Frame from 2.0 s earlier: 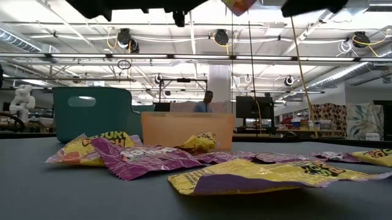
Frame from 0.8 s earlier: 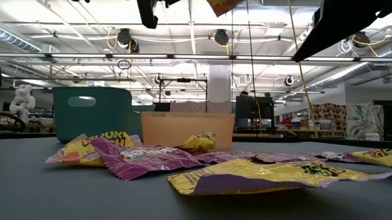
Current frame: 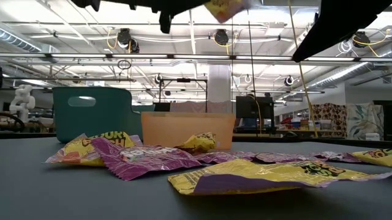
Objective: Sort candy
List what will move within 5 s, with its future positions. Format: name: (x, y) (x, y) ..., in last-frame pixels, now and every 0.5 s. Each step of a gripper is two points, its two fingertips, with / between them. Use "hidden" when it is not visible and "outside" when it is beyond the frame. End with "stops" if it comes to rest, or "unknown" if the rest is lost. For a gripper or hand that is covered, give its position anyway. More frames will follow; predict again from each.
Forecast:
yellow Sour Patch candy packet: (227, 5) (226, 7) (226, 12) (204, 30) (170, 63) (135, 94) (129, 102) hidden hidden hidden hidden
robot's left gripper: outside (208, 2)/(208, 1) (208, 2)/(208, 2) (198, 26)/(198, 26) (163, 55)/(163, 55) (124, 90)/(125, 90) (120, 96)/(120, 96) (119, 96)/(122, 96) (134, 64)/(137, 59) (158, 57)/(159, 50) (175, 54)/(177, 44)
robot's right gripper: (295, 59)/(294, 61) (291, 54)/(291, 58) (297, 57)/(296, 62) (297, 57)/(295, 61) (294, 56)/(292, 59) (289, 54)/(288, 56) (292, 54)/(290, 55) (301, 55)/(297, 58) (360, 44)/(344, 55) outside outside

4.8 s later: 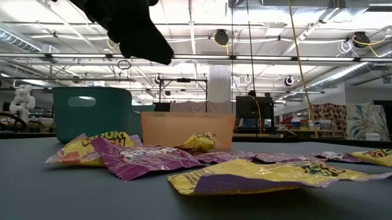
yellow Sour Patch candy packet: (378, 157) (371, 154) (365, 152) (353, 90) (342, 28) hidden hidden hidden hidden hidden hidden
robot's left gripper: (170, 61)/(171, 54) (177, 44)/(180, 33) (173, 38)/(175, 25) (175, 40)/(176, 28) outside outside outside outside outside outside outside

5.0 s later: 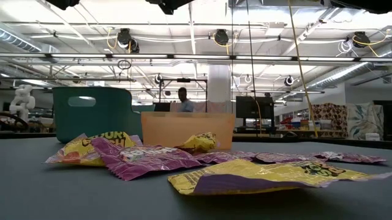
yellow Sour Patch candy packet: hidden hidden (300, 2) (304, 2) (304, 2) (304, 2) (282, 8) (221, 28) (159, 51) hidden hidden
robot's left gripper: outside outside outside outside outside outside outside (207, 16)/(207, 16) (144, 42)/(144, 42) (110, 93)/(110, 93) (107, 97)/(112, 96)
robot's right gripper: outside outside outside outside outside outside outside/(316, 1) (320, 18)/(311, 32) (320, 24)/(311, 37) (319, 22)/(310, 36) (328, 12)/(316, 29)

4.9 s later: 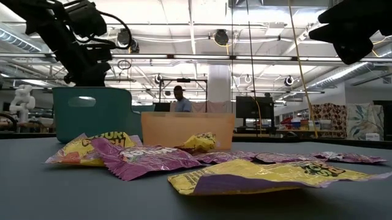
yellow Sour Patch candy packet: (263, 177) (263, 177) (263, 177) (263, 177) (260, 177) (244, 177) (234, 140) (229, 77) (223, 15) hidden hidden
robot's left gripper: (103, 101)/(107, 101) (138, 51)/(137, 41) (162, 57)/(161, 52) (165, 41)/(162, 34) (160, 31)/(156, 22) (167, 32)/(164, 24) (167, 30)/(163, 21) (166, 21)/(157, 9) stops
robot's right gripper: (320, 20)/(311, 35) (361, 24)/(341, 45) (355, 19)/(325, 44) outside/(323, 88) (390, 163)/(306, 149) (378, 194)/(305, 164) (325, 176)/(309, 169) (265, 113)/(265, 113) outside outside outside

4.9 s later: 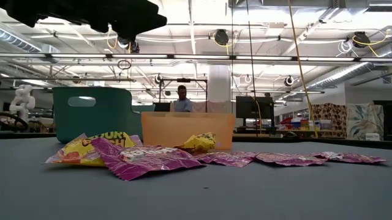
yellow Sour Patch candy packet: hidden hidden (239, 3) (241, 7) (243, 10) (245, 12) (247, 14) (247, 17) (248, 21) (248, 23) (225, 28)
robot's left gripper: (166, 20)/(157, 10) (167, 17)/(158, 7) (167, 18)/(159, 8) (167, 18)/(159, 9) (168, 19)/(160, 10) (170, 19)/(167, 10) (173, 19)/(172, 7) outside (235, 12)/outside (241, 5)/outside (232, 5)/(232, 4)
robot's right gripper: outside outside outside outside (270, 2)/(270, 2) (269, 1)/(269, 1) outside (276, 3)/(276, 3) (277, 8)/(277, 8) (277, 11)/(277, 11) (279, 24)/(278, 28)

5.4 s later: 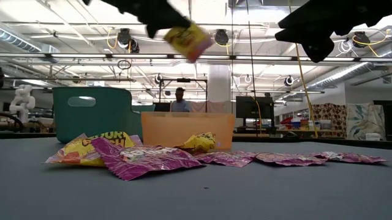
yellow Sour Patch candy packet: (189, 42) (125, 70) hidden hidden hidden hidden hidden hidden hidden hidden hidden
yellow Sour Patch candy packet: (198, 143) (198, 143) (198, 143) (198, 143) (198, 143) (198, 143) (198, 142) (199, 116) (238, 28) (245, 13) (250, 7)
robot's left gripper: (189, 25)/(189, 24) (130, 57)/(130, 57) (109, 98)/(110, 99) (112, 98)/(116, 98) (134, 63)/(137, 59) (138, 54)/(139, 49) (146, 52)/(147, 46) (147, 44)/(148, 36) (145, 26)/(143, 16) (145, 13)/outside (148, 11)/outside
robot's right gripper: (279, 26)/(276, 37) (280, 28)/(277, 39) (278, 41)/(275, 51) (262, 66)/(261, 76) (234, 106)/(238, 114) (209, 137)/(218, 147) (206, 146)/(207, 147) (209, 114)/(209, 114) (250, 29)/(250, 29) (266, 8)/(266, 8) (269, 15)/(269, 15)

